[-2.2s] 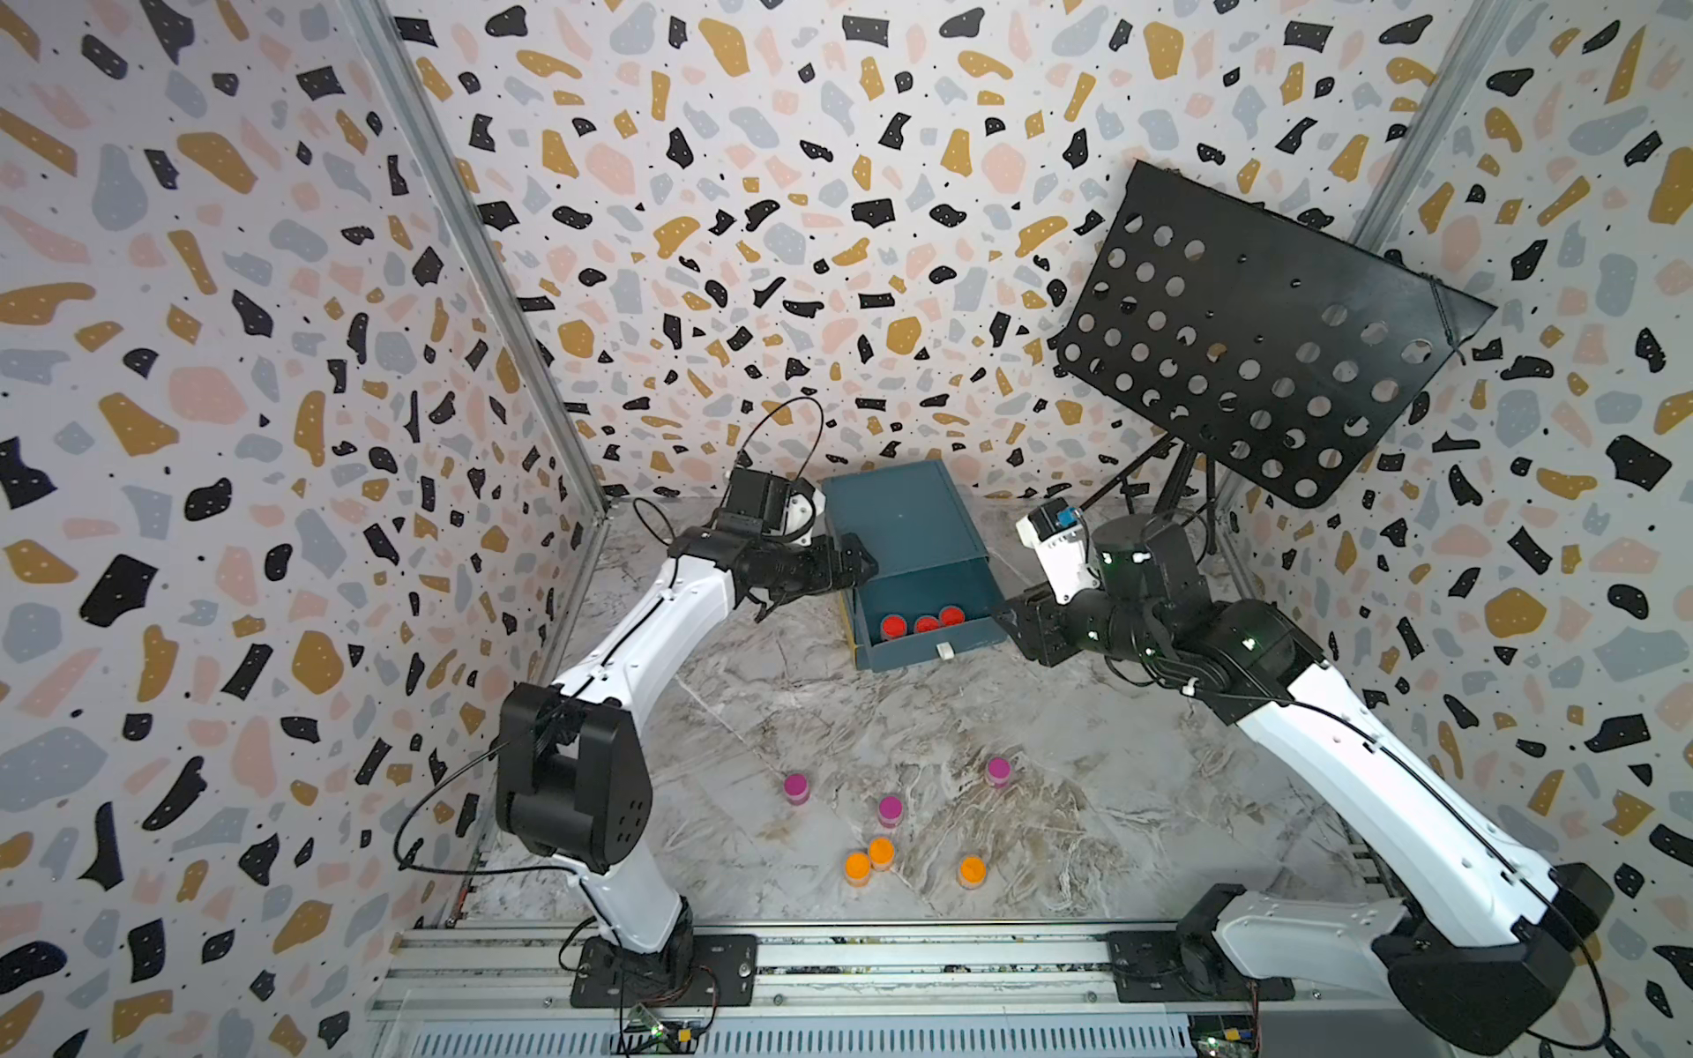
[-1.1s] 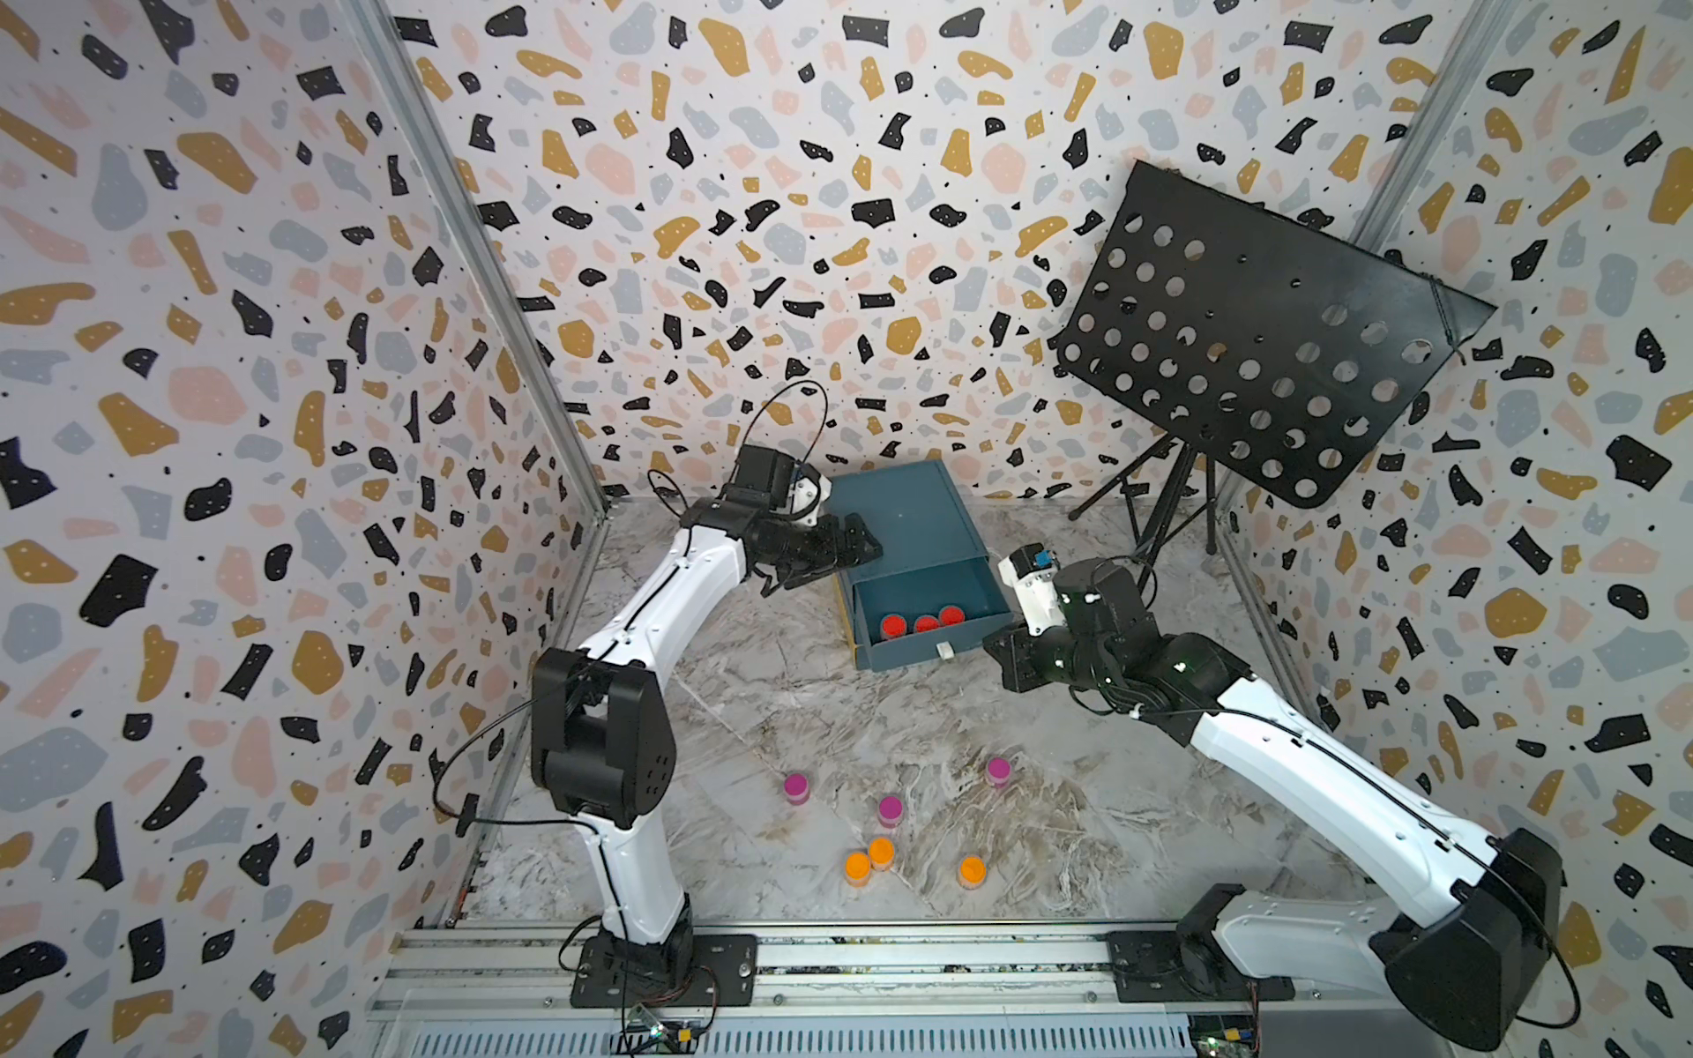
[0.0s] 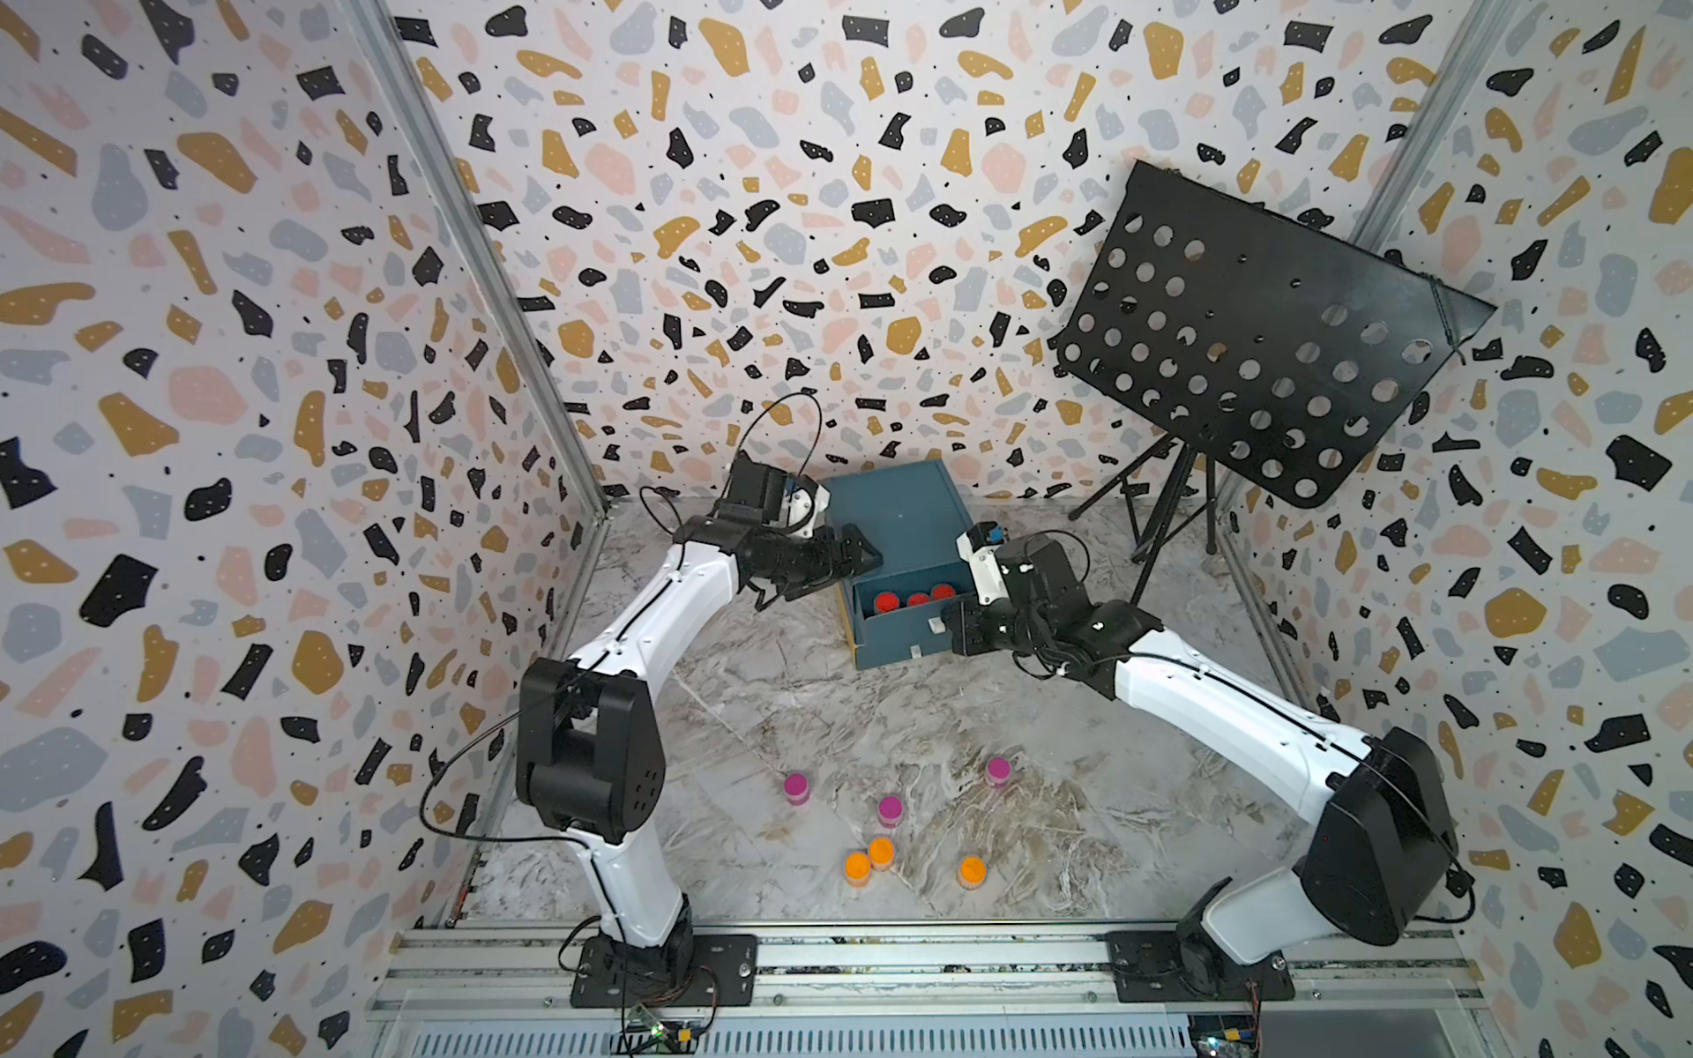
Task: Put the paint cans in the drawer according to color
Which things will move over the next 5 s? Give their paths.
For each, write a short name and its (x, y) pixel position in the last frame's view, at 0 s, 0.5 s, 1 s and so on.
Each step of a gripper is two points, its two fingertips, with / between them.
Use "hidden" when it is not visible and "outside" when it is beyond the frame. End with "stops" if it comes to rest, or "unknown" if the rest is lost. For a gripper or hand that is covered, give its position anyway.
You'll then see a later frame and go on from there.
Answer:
teal top drawer: (918, 585) (911, 565) (905, 548) stops
teal middle drawer: hidden (905, 585) (905, 585) (905, 585) (905, 585) (905, 585) (905, 585) (906, 587) (913, 602) (926, 625) (933, 640)
right gripper: (942, 624)/(947, 614) (932, 608)/(937, 598) (923, 592)/(928, 585) (920, 590)/(928, 582) (928, 627)/(939, 616) (911, 627)/(926, 616) (912, 625)/(923, 616) (919, 626)/(924, 621) (927, 637)/(932, 632) (944, 664)/(949, 659) (951, 686)/(959, 677)

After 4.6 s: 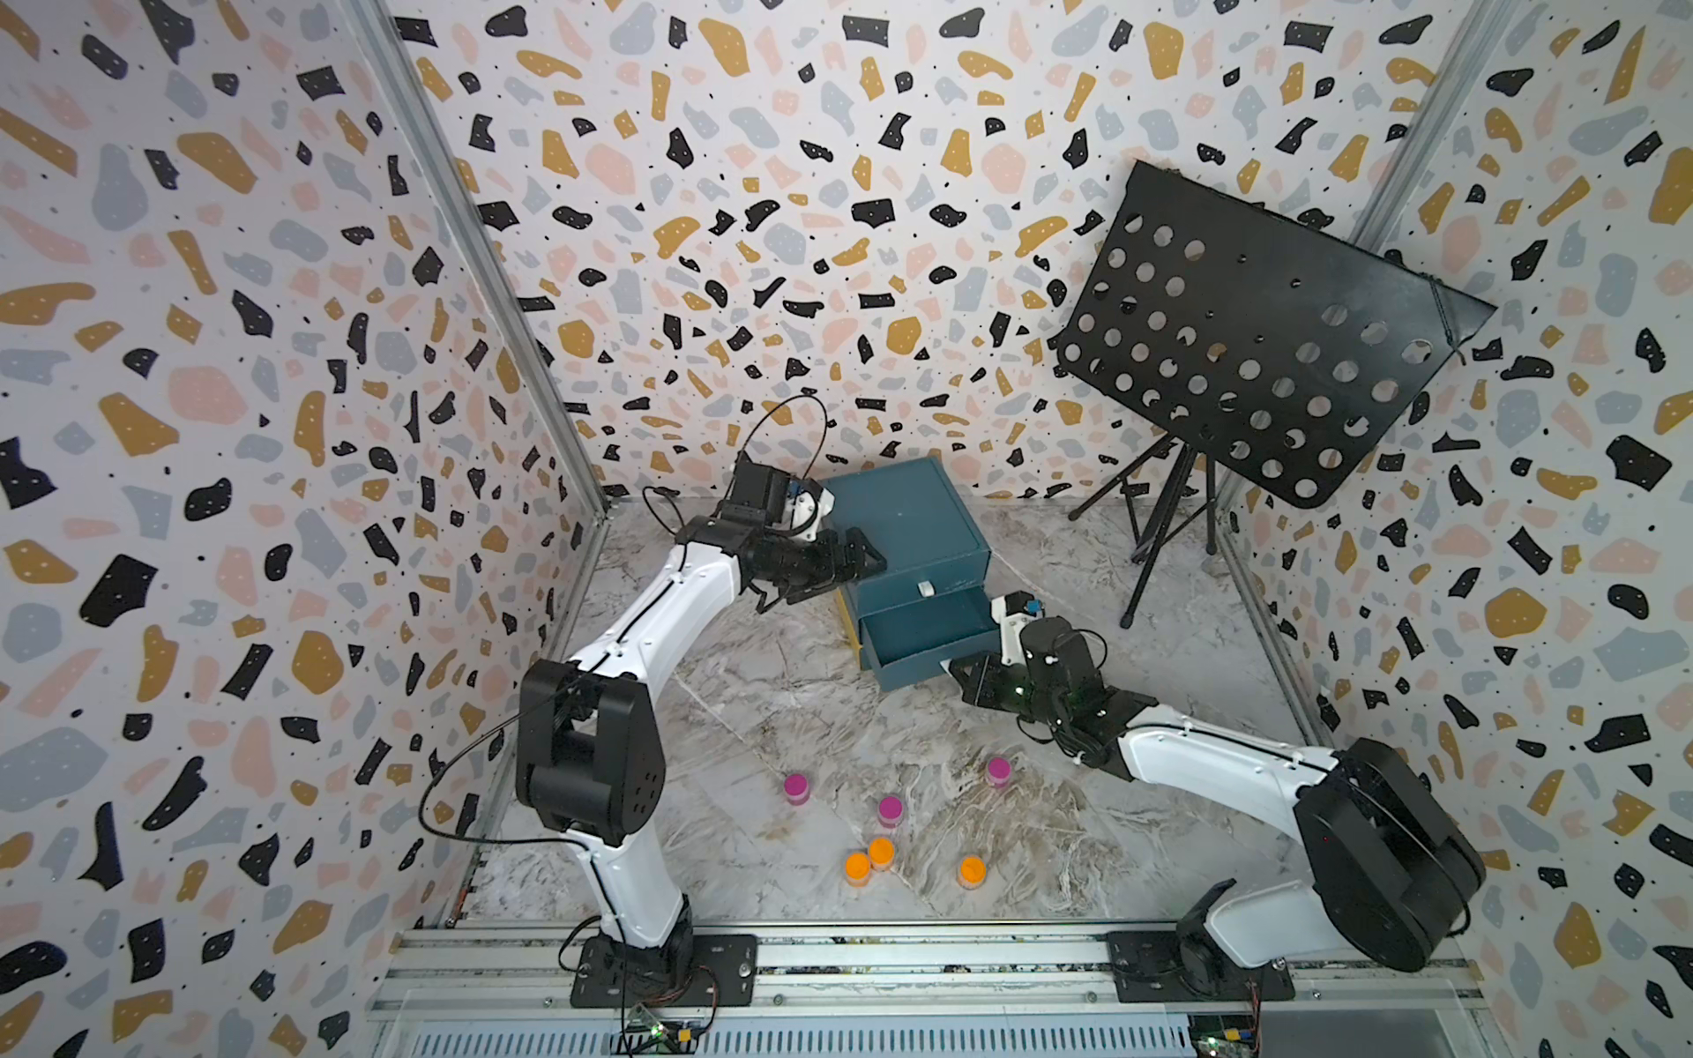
left gripper: (886, 563)/(865, 537) (886, 563)/(865, 537) (886, 563)/(865, 537) (856, 564)/(839, 538) (825, 565)/(812, 539) (800, 565)/(790, 538) (786, 563)/(777, 534) (786, 561)/(775, 532) (783, 558)/(770, 529) (788, 553)/(772, 526) (825, 561)/(807, 532)
right gripper: (947, 669)/(952, 664) (952, 690)/(960, 680) (979, 698)/(992, 685) (922, 718)/(937, 702) (865, 737)/(882, 720) (816, 759)/(835, 742) (786, 783)/(806, 771) (772, 796)/(799, 788) (786, 796)/(804, 786) (815, 730)/(833, 719) (897, 659)/(913, 648)

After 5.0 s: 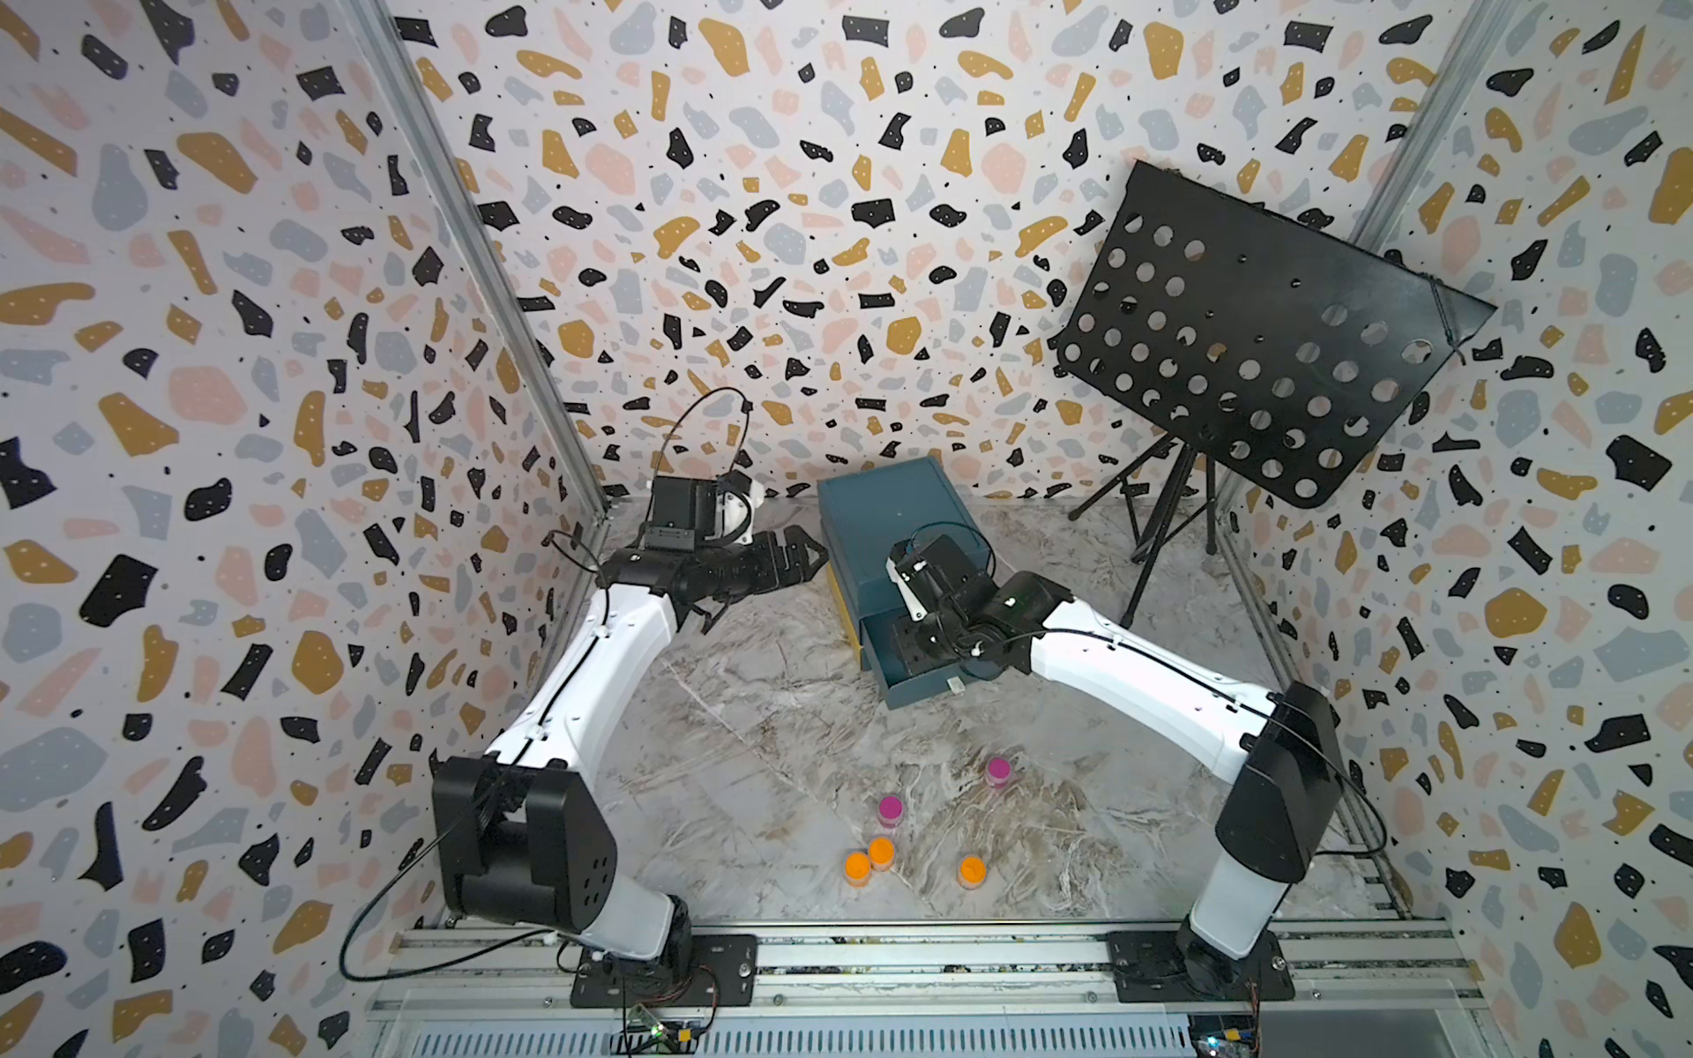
left gripper: (825, 561)/(807, 532) (825, 563)/(807, 534) (826, 563)/(807, 534) (829, 563)/(807, 535) (831, 564)/(809, 537) (833, 571)/(812, 542) (837, 582)/(816, 553) (837, 567)/(816, 539) (847, 543)/(827, 516) (861, 542)/(843, 515) (864, 549)/(846, 520)
right gripper: (897, 659)/(913, 648) (886, 674)/(905, 667) (906, 677)/(927, 666) (915, 752)/(934, 740) (879, 801)/(904, 792) (873, 813)/(901, 807) (877, 816)/(899, 807) (890, 785)/(908, 775) (922, 694)/(937, 684) (942, 635)/(959, 625) (931, 648)/(949, 640)

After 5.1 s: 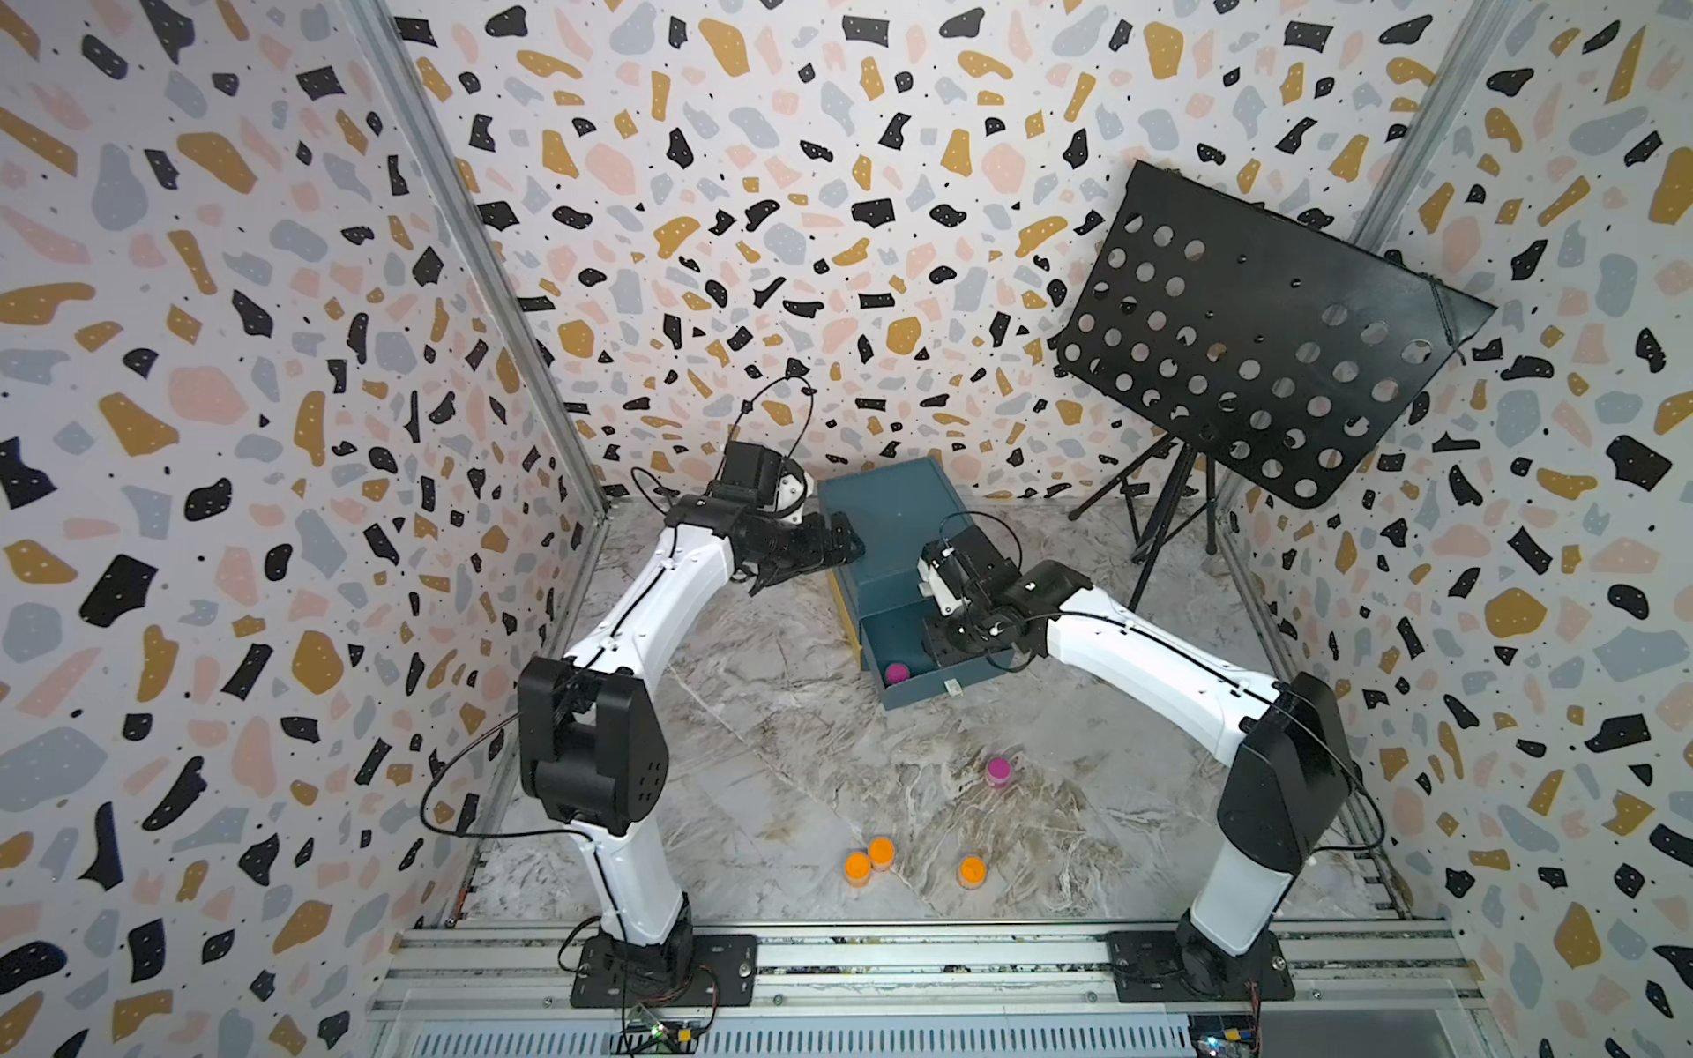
right gripper: (928, 651)/(947, 643) (923, 661)/(944, 653) (968, 651)/(987, 637) (974, 697)/(994, 686) (979, 743)/(1002, 734) (981, 770)/(1004, 761) (987, 767)/(1007, 757) (997, 752)/(1016, 742) (989, 699)/(1005, 689) (974, 676)/(991, 665) (959, 652)/(977, 642)

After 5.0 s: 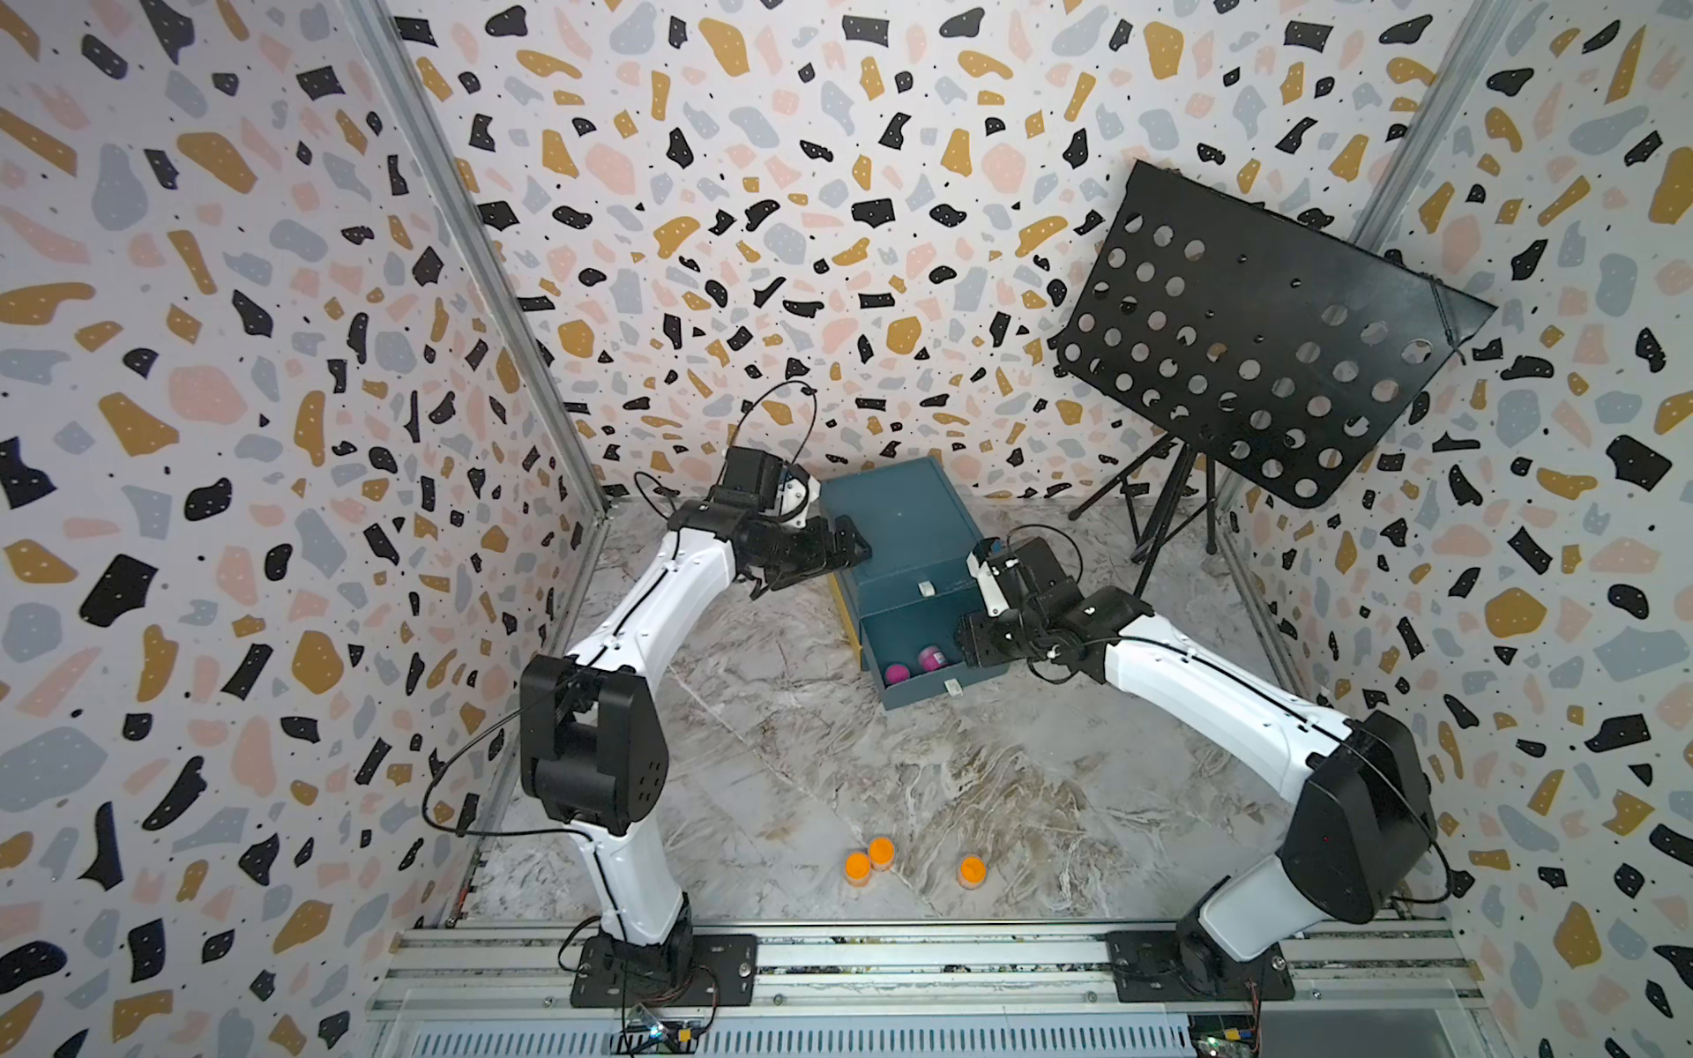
teal middle drawer: (934, 643) (934, 643) (930, 634) (920, 611) (916, 602) (915, 600) (912, 594) stops
magenta paint can: (897, 674) (897, 674) (893, 665) (884, 643) (879, 629) (878, 627) (878, 627) hidden hidden hidden hidden
magenta paint can: (931, 659) (931, 659) (927, 650) (915, 627) (911, 615) (910, 614) (910, 614) hidden hidden hidden hidden
magenta paint can: hidden (973, 656) (968, 648) (955, 627) hidden hidden hidden hidden hidden hidden hidden
right gripper: (958, 651)/(976, 640) (987, 660)/(1000, 649) (975, 674)/(984, 665) (944, 648)/(952, 640) (941, 636)/(951, 626) (948, 629)/(960, 620) (949, 624)/(962, 616) (939, 619)/(953, 611) (938, 625)/(951, 616) (931, 651)/(945, 640) (916, 664)/(932, 653)

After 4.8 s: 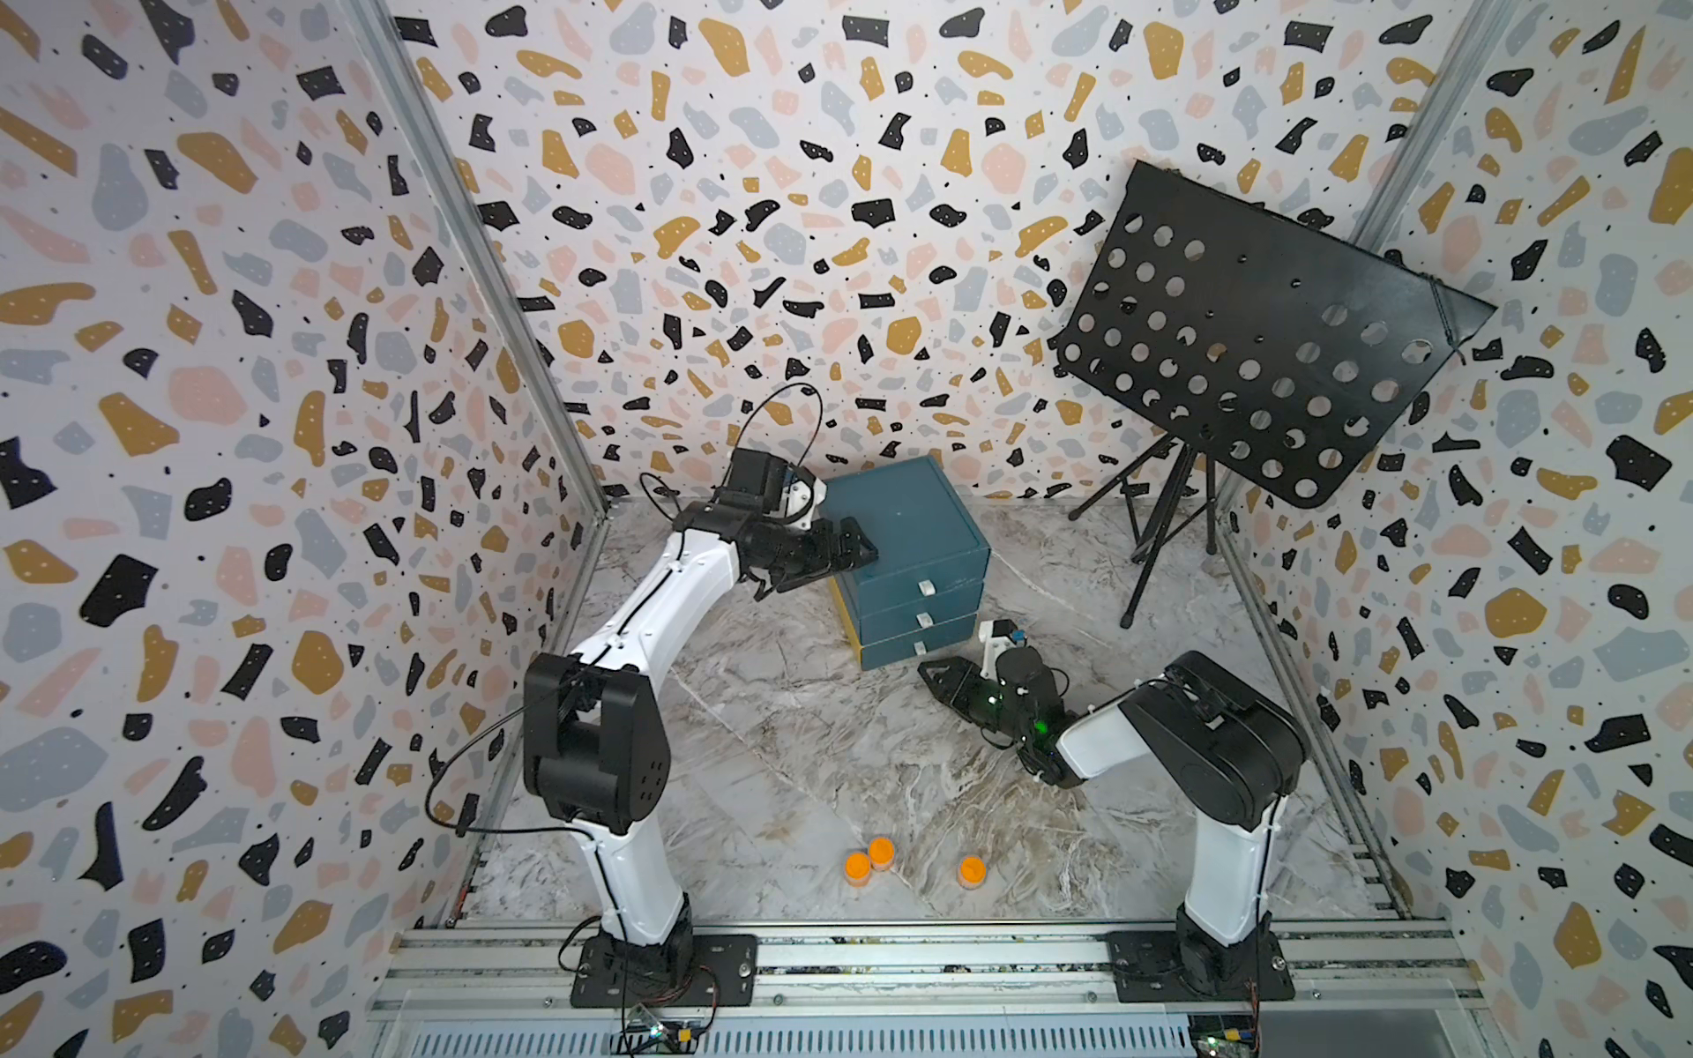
teal bottom drawer: (905, 614) (905, 614) (905, 614) (909, 621) (921, 642) (929, 663) stops
right gripper: (918, 669)/(934, 659) (914, 658)/(930, 647) (914, 652)/(927, 644) (921, 657)/(931, 652) (933, 678)/(941, 672) (938, 708)/(948, 699) (939, 725)/(954, 714) (938, 766)/(953, 759) (906, 840)/(928, 852) (878, 858)/(908, 873) (865, 864)/(896, 879)

